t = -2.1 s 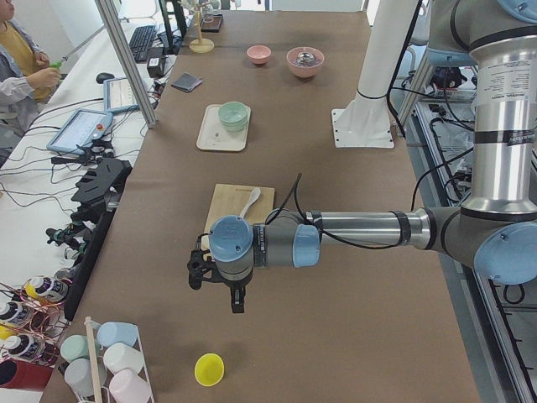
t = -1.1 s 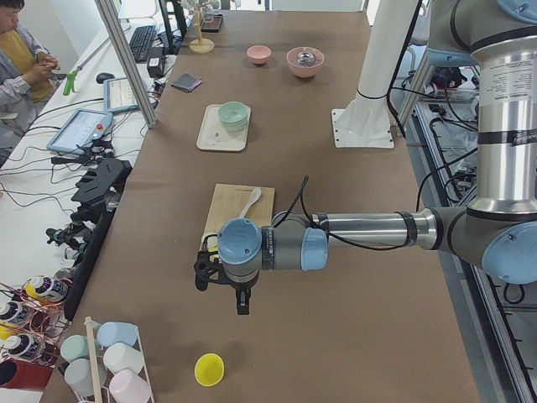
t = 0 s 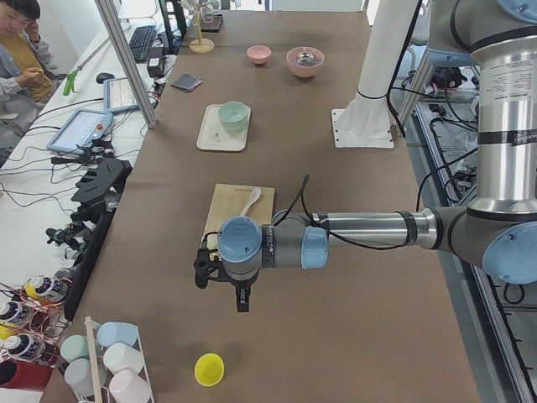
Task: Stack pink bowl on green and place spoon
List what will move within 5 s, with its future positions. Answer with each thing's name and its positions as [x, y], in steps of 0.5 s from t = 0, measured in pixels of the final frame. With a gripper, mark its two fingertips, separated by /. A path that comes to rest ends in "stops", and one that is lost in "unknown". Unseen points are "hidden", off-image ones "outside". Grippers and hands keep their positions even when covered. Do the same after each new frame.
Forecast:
small pink bowl: [258, 55] [258, 55] [258, 55] [258, 55] [258, 55] [258, 55] [258, 55] [258, 55] [252, 57] [246, 68] [240, 82]
robot's left gripper: [244, 303]/[245, 270] [242, 297]/[244, 264] [242, 289]/[244, 257] [243, 286]/[245, 254] [245, 284]/[246, 253] [243, 283]/[245, 251] [242, 283]/[244, 251] [242, 283]/[244, 251] [238, 266]/[239, 237] [238, 232]/[232, 208] [239, 214]/[231, 194]
robot's right gripper: [262, 3]/outside [263, 3]/outside [266, 3]/outside [267, 8]/[266, 3] [269, 26]/[268, 20] [268, 43]/[267, 36] [261, 49]/[262, 43] [259, 52]/[260, 49] [255, 52]/[255, 52] [238, 61]/[238, 61] [235, 82]/[236, 82]

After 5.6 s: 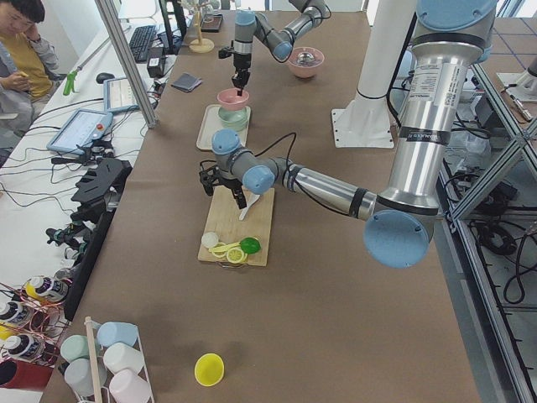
small pink bowl: [233, 99] [234, 100] [233, 107] [232, 110] [232, 110] [232, 110] hidden hidden hidden [232, 110] [232, 110]
white spoon: [251, 201] [251, 201] [251, 201] [251, 201] [251, 202] [252, 204] [244, 154] [236, 129] [230, 118] [225, 110] [225, 112]
robot's left gripper: [241, 208]/[234, 188] [241, 207]/[232, 188] [249, 205]/[237, 190] [253, 208]/[241, 194] [253, 212]/[246, 204] [252, 206]/[251, 205] [244, 157]/[243, 156] [227, 113]/[226, 112] [221, 107]/[221, 105] [229, 112]/[220, 97] [228, 152]/[222, 133]
robot's right gripper: [241, 96]/[241, 95] [242, 97]/[242, 96] [241, 97]/[243, 96] [235, 93]/[244, 89] [233, 90]/[243, 86] [233, 89]/[243, 85] [235, 78]/[245, 74] [240, 60]/[247, 56] [241, 57]/[248, 53] [240, 54]/[247, 51] [241, 38]/[247, 35]

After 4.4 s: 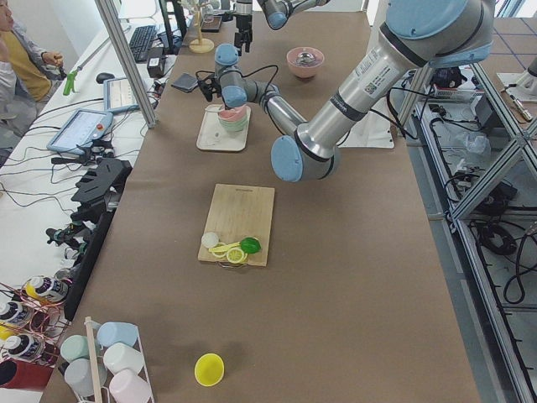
robot's left gripper: [226, 109]/[220, 99] [228, 136]/[220, 117] [226, 217]/[230, 194] [222, 263]/[230, 236] [224, 287]/[235, 258] [235, 303]/[247, 273] [233, 306]/[244, 276] [230, 304]/[242, 274] [228, 304]/[241, 275] [229, 299]/[242, 269] [231, 298]/[245, 269]
robot's right gripper: [240, 55]/[248, 52] [240, 44]/[246, 41] [248, 23]/[250, 18] [255, 17]/[254, 10] [254, 15]/[253, 9] [253, 14]/[252, 8] [254, 13]/[253, 7] [254, 13]/[253, 7] [254, 13]/[253, 7] [257, 12]/[256, 6] [259, 12]/[258, 6]

